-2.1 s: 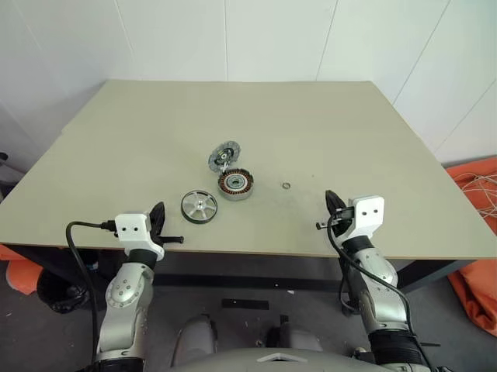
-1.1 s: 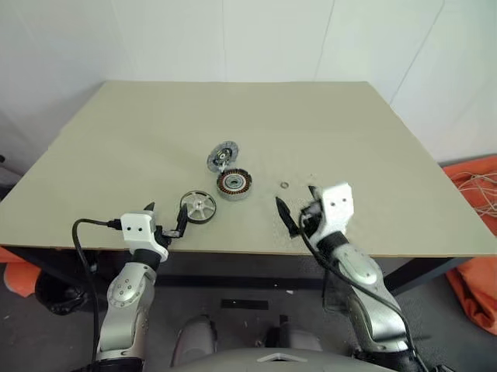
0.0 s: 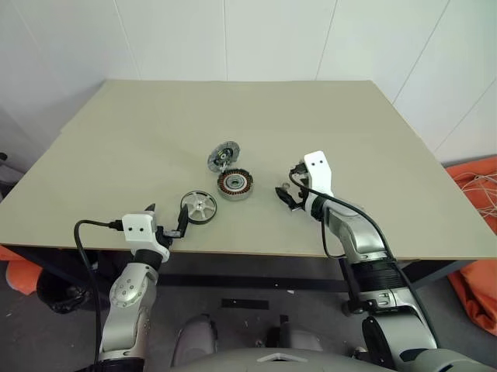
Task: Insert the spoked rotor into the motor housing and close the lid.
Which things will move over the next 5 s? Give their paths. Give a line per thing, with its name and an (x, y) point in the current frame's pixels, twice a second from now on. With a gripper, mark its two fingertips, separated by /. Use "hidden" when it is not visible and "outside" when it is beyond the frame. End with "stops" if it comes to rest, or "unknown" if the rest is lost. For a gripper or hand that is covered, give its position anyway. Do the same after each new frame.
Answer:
small metal ring: (286, 186) (286, 186) (286, 186) (286, 186) (283, 185) (271, 181) (258, 177) (244, 178) (234, 181) hidden hidden
right gripper: (275, 188)/(301, 176) (269, 183)/(295, 174) (273, 184)/(293, 177) (278, 183)/(287, 181) (272, 184)/(289, 178) (264, 181)/(275, 176) (256, 178)/(262, 174) (243, 179)/(246, 176) (232, 182)/(236, 179) (228, 180)/(232, 177) (225, 182)/(234, 174)

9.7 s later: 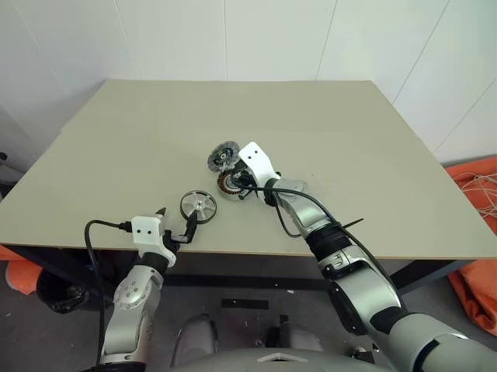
spoked metal rotor: (199, 207) (199, 207) (199, 207) (199, 207) (199, 207) (199, 207) (199, 207) (199, 207) (199, 207) (201, 203) (208, 191)
left gripper: (165, 207)/(196, 209) (165, 207)/(196, 209) (165, 207)/(196, 209) (166, 207)/(196, 209) (166, 211)/(195, 212) (166, 217)/(194, 216) (177, 217)/(193, 210) (185, 214)/(191, 204) (192, 211)/(197, 199) (195, 212)/(196, 208) (201, 199)/(203, 196)
right gripper: (233, 177)/(235, 175) (232, 176)/(235, 173) (228, 178)/(230, 176) (229, 181)/(231, 179) (239, 179)/(241, 177) (252, 176)/(254, 173) stops

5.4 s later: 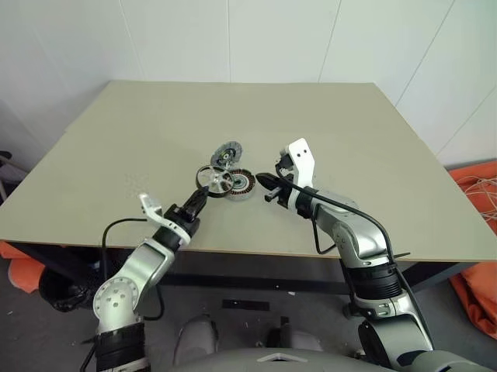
spoked metal rotor: (214, 181) (233, 179) (237, 179) (239, 178) (240, 177) (240, 178) (240, 181) stops
left gripper: (206, 189)/(207, 187) (223, 187)/(225, 184) (228, 185)/(229, 182) (230, 183)/(232, 180) (232, 182)/(234, 179) (233, 183)/(236, 176) (226, 175)/(229, 166) (215, 171)/(218, 165) (205, 173)/(207, 172) (199, 174)/(201, 175) (200, 175)/(202, 176)
right gripper: (256, 175)/(257, 174) (257, 174)/(258, 173) (257, 174)/(259, 173) (257, 174)/(259, 173) (257, 174)/(259, 173) (257, 174)/(259, 173) (257, 174)/(259, 173) (254, 176)/(256, 174) (250, 179)/(252, 177) (241, 178)/(243, 176) (239, 180)/(243, 175)

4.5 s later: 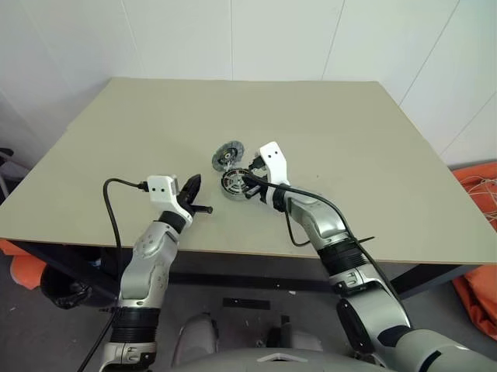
spoked metal rotor: (238, 182) (239, 182) (239, 182) (238, 182) (238, 182) (238, 182) (239, 182) (242, 181) (248, 181) (261, 184) (264, 184)
motor housing with copper coils: (239, 184) (239, 184) (239, 184) (239, 184) (239, 184) (239, 184) (240, 184) (242, 183) (248, 183) (261, 187) (264, 188)
round grey motor lid: (228, 156) (228, 156) (228, 156) (228, 156) (228, 156) (228, 156) (230, 156) (236, 155) (246, 154) (260, 154) (272, 157)
left gripper: (199, 174)/(201, 175) (200, 175)/(202, 176) (202, 175)/(204, 176) (204, 177)/(206, 177) (205, 177)/(208, 178) (206, 177)/(208, 178) stops
right gripper: (241, 178)/(243, 176) (239, 180)/(243, 175) (237, 184)/(244, 174) (239, 200)/(249, 172) (246, 208)/(250, 173) (249, 210)/(250, 174) (250, 207)/(250, 176) (248, 197)/(248, 181) (250, 191)/(251, 184) (257, 191)/(259, 184) (255, 192)/(257, 186)

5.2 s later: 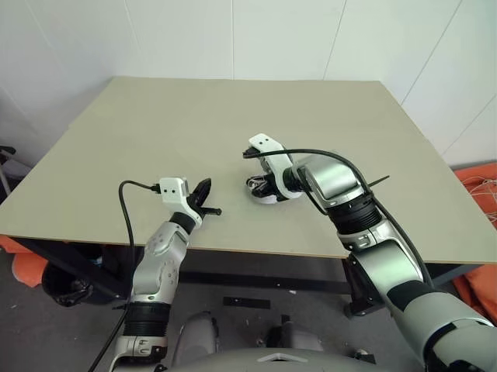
spoked metal rotor: (263, 184) (264, 191) (254, 183) (248, 182) (245, 187) (248, 185) (246, 186) (246, 186) (246, 187) hidden hidden
motor housing with copper coils: (263, 188) (264, 195) (254, 186) (248, 185) (245, 190) stops
round grey motor lid: (275, 158) (282, 167) (270, 161) (264, 162) (262, 168) (266, 167) (264, 167) (256, 174) (248, 181) stops
right gripper: (252, 193)/(254, 186) (249, 197)/(252, 190) (236, 186)/(235, 177) (228, 181)/(230, 174) (213, 164)/(216, 160) (214, 115)/(235, 107) (276, 143)/(280, 139) (261, 157)/(264, 155) (246, 172)/(249, 170) (238, 175)/(242, 172) (231, 176)/(239, 169)

